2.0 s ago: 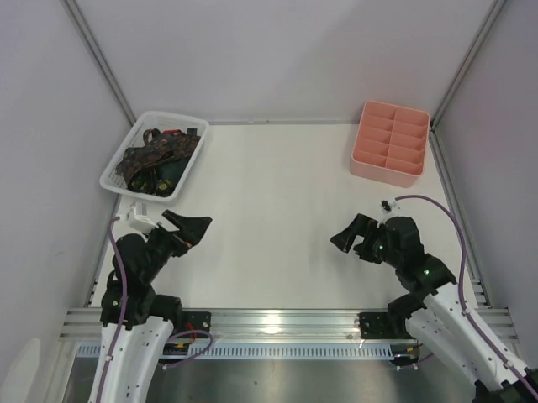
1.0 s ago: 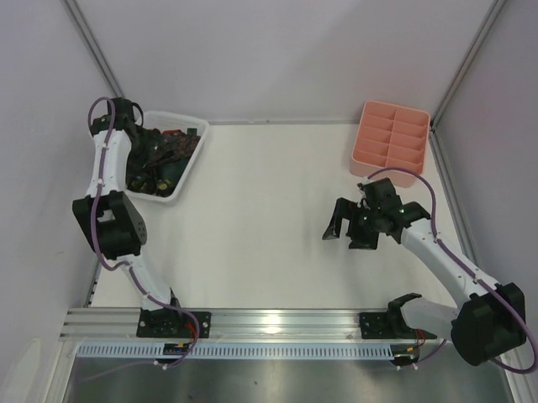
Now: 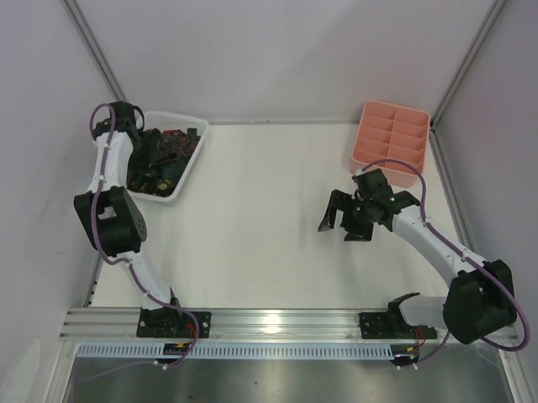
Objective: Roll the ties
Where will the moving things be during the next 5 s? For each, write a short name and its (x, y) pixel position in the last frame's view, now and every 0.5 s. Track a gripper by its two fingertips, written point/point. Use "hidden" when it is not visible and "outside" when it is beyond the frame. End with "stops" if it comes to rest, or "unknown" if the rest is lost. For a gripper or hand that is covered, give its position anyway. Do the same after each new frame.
dark brown patterned tie: (156, 153) (156, 153) (156, 153) (169, 159) (213, 192) (249, 251) (258, 266) (258, 266) (258, 266) (259, 262) (259, 250)
robot's left gripper: (158, 173)/(165, 153) (156, 169)/(159, 157) (160, 158)/(160, 158) (189, 120)/(189, 120) (225, 187)/(225, 187) (252, 270)/(266, 260) (230, 254)/(249, 245) (238, 247)/(261, 257) (235, 245)/(252, 258) (244, 249)/(251, 256) (250, 235)/(250, 235)
robot's right gripper: (320, 229)/(344, 238) (320, 228)/(345, 237) (318, 228)/(343, 237) (309, 216)/(334, 222) (307, 210)/(332, 213) (311, 228)/(336, 232) (293, 266)/(318, 267) (306, 242)/(330, 249) stops

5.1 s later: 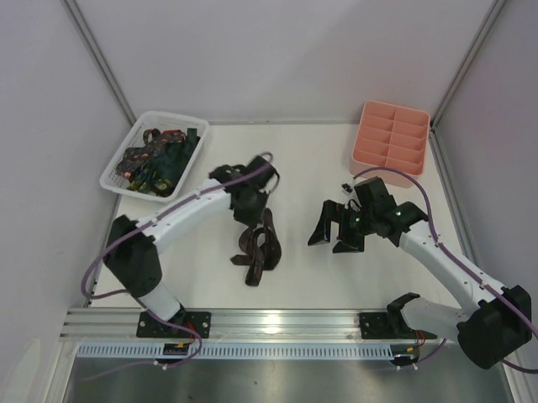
dark brown patterned tie: (259, 248) (277, 210) (245, 235) (244, 237) (245, 239) (229, 218) (257, 255) (270, 250) (274, 250) stops
robot's left gripper: (255, 226)/(255, 226) (261, 222)/(261, 222) (228, 243)/(228, 243) (226, 246)/(226, 246) (228, 248)/(228, 248) (206, 199)/(206, 199) (217, 256)/(217, 256) (204, 265)/(217, 247) (244, 235)/(269, 244) (240, 239)/(254, 250) (243, 246)/(244, 247)
robot's right gripper: (310, 242)/(333, 249) (313, 222)/(334, 232) (298, 242)/(320, 250) (290, 242)/(312, 236) (281, 238)/(298, 229) (293, 223)/(293, 223) (327, 227)/(327, 227) (348, 231)/(348, 231) (349, 239)/(349, 240) stops

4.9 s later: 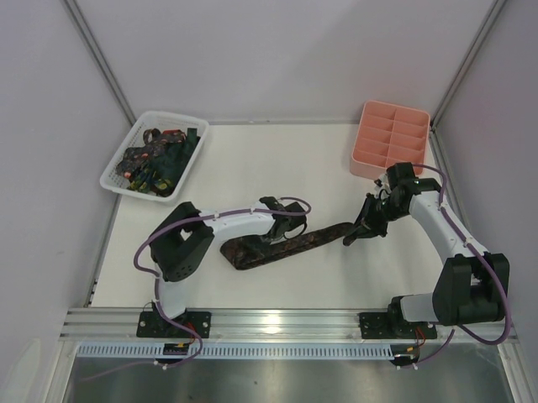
dark brown patterned tie: (274, 250) (277, 239) (276, 255) (283, 254) (283, 254) (284, 254) (285, 257) (277, 271) (276, 272) (286, 268) (300, 264)
robot's left gripper: (242, 245)/(246, 248) (214, 214)/(214, 214) (195, 260)/(212, 246) (201, 230)/(221, 218) (203, 224)/(223, 217) (212, 229)/(228, 225) (206, 228)/(206, 228) (189, 272)/(196, 265) (188, 270)/(190, 268) (210, 238)/(212, 236) (239, 220)/(252, 214)
robot's right gripper: (348, 236)/(348, 237) (352, 241)/(352, 242) (367, 255)/(367, 255) (363, 232)/(387, 240) (331, 240)/(331, 241) (339, 249)/(339, 249) (346, 252)/(346, 252) (345, 254)/(345, 254) (327, 246)/(327, 246) (340, 245)/(340, 245) (370, 251)/(370, 251)

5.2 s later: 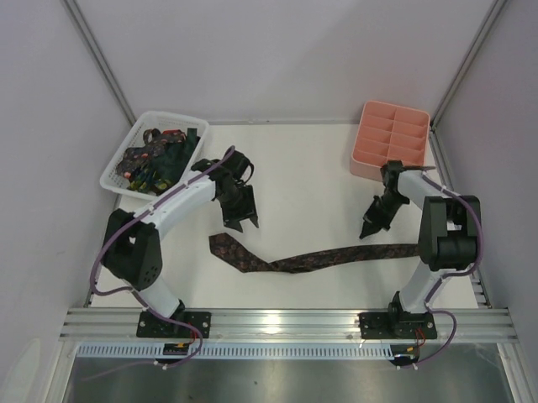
dark brown patterned tie: (305, 262) (305, 262) (306, 262) (315, 262) (308, 263) (301, 272) stops
robot's left gripper: (243, 230)/(257, 225) (233, 243)/(245, 239) (235, 250)/(235, 250) (230, 252)/(230, 252) (233, 273)/(233, 273) (236, 296)/(246, 292) (229, 259)/(252, 246) (249, 248)/(269, 241) (248, 256)/(257, 253) (245, 263)/(245, 263) (240, 285)/(240, 285)
robot's right gripper: (362, 237)/(362, 237) (335, 240)/(335, 240) (328, 247)/(328, 247) (322, 257)/(322, 257) (342, 252)/(342, 252) (329, 251)/(329, 251) (327, 262)/(328, 263) (328, 264)/(330, 265) (328, 265)/(330, 266) (324, 269)/(325, 270) (321, 272)/(322, 272)

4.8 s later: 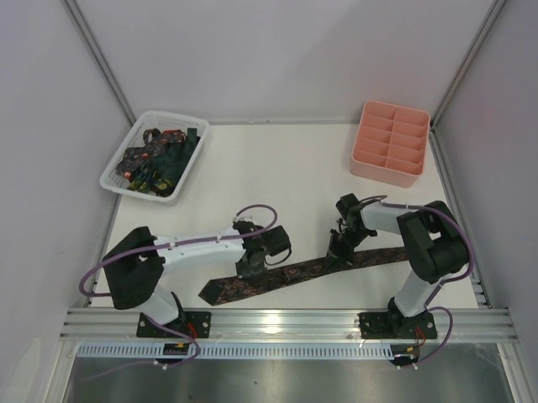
dark brown patterned tie: (296, 273) (299, 266) (298, 262) (299, 266) (299, 267) (294, 262) (293, 255) (292, 251) (264, 250) stops
robot's left gripper: (248, 273)/(248, 273) (229, 294)/(235, 292) (232, 285)/(232, 285) (249, 253)/(249, 253) (259, 277)/(259, 277) (252, 258)/(252, 258) (237, 246)/(239, 246) (259, 253)/(259, 253) (210, 255)/(210, 255) (240, 226)/(240, 226) (289, 243)/(289, 243)
robot's right gripper: (322, 273)/(322, 273) (317, 267)/(318, 268) (316, 262)/(316, 262) (329, 253)/(329, 254) (331, 254)/(332, 255) (321, 256)/(322, 257) (322, 250)/(323, 250) (333, 230)/(344, 234) (339, 222)/(354, 227) (366, 227)/(373, 230) (368, 228)/(368, 228)

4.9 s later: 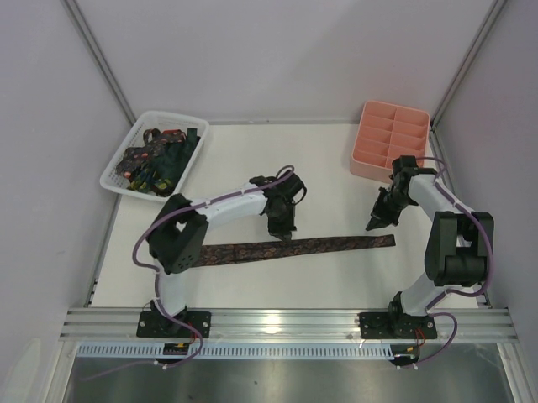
dark brown patterned tie: (264, 250) (249, 254) (235, 258) (229, 259) (228, 259) (225, 259) (222, 256) stops
robot's left gripper: (289, 241)/(289, 241) (262, 252)/(262, 252) (266, 234)/(266, 234) (310, 240)/(310, 240) (311, 236)/(311, 236) (275, 222)/(275, 222) (282, 233)/(282, 233) (293, 216)/(293, 216) (325, 234)/(325, 234) (325, 234)/(325, 234) (318, 231)/(318, 231)
robot's right gripper: (368, 228)/(368, 228) (366, 234)/(366, 234) (345, 235)/(345, 235) (349, 237)/(349, 237) (352, 226)/(352, 227) (300, 259)/(300, 259) (291, 248)/(291, 248) (325, 217)/(340, 225) (349, 217)/(361, 228) (348, 225)/(358, 233) (342, 225)/(350, 233)

